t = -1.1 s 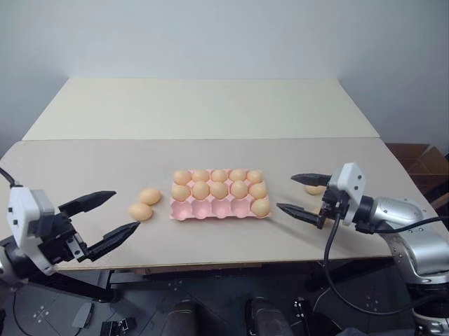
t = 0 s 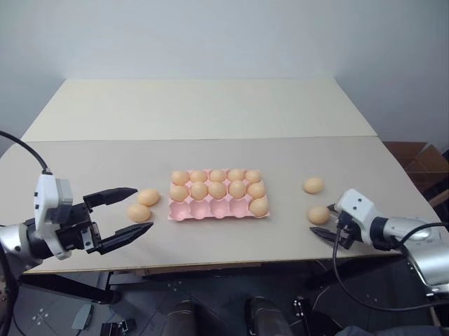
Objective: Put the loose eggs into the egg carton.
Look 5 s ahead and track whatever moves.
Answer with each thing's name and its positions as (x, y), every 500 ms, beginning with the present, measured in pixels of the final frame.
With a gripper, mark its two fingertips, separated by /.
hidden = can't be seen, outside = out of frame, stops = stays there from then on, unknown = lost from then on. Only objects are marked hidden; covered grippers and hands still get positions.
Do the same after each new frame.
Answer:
light brown egg: (319, 215) (307, 200) (241, 198) (240, 204) (238, 207) (238, 207) (238, 207) (234, 207) hidden (239, 207) (239, 207)
light brown egg: (314, 186) (312, 185) (316, 186) (314, 186) (312, 185) (313, 185) (313, 185) (275, 167) (215, 203) stops
left gripper: (138, 190)/(154, 223) (137, 190)/(153, 224) (140, 190)/(156, 223) (121, 193)/(139, 222) (104, 194)/(124, 220) (113, 189)/(131, 217) (122, 184)/(139, 213) (125, 186)/(140, 216) (121, 188)/(138, 216) (102, 200)/(124, 224) (107, 206)/(129, 225)
right gripper: (326, 207)/(309, 228) (313, 193)/(300, 207) (246, 189)/(235, 209) (285, 188)/(272, 214) (323, 188)/(308, 214) (317, 183)/(303, 202) (312, 178)/(298, 189) (268, 158)/(255, 171) (211, 181)/(196, 205) (253, 168)/(238, 197) (276, 176)/(267, 208)

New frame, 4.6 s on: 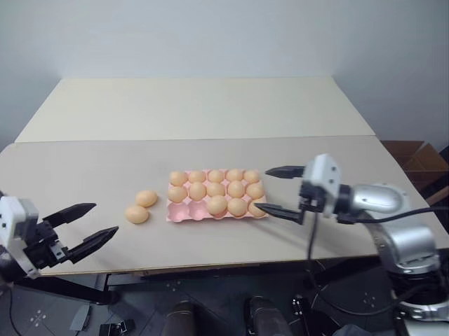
light brown egg: (138, 213) (139, 213) (139, 213) (140, 205) (162, 193) (180, 201) (199, 209) stops
light brown egg: (147, 197) (147, 197) (147, 197) (151, 196) (154, 195) (151, 196) (147, 198) (148, 198) (150, 197) (151, 195) (168, 199)
left gripper: (97, 204)/(119, 227) (109, 206)/(132, 224) (123, 205)/(147, 219) (132, 200)/(151, 212) (158, 189)/(173, 202) (144, 186)/(161, 204) (130, 183)/(150, 207) (116, 187)/(138, 207) (129, 182)/(149, 201) (144, 187)/(159, 198) (167, 192)/(179, 206)
right gripper: (265, 172)/(253, 204) (279, 176)/(270, 209) (291, 180)/(283, 213) (292, 180)/(283, 213) (292, 179)/(282, 213) (292, 178)/(281, 211) (292, 176)/(280, 209) (294, 178)/(283, 211) stops

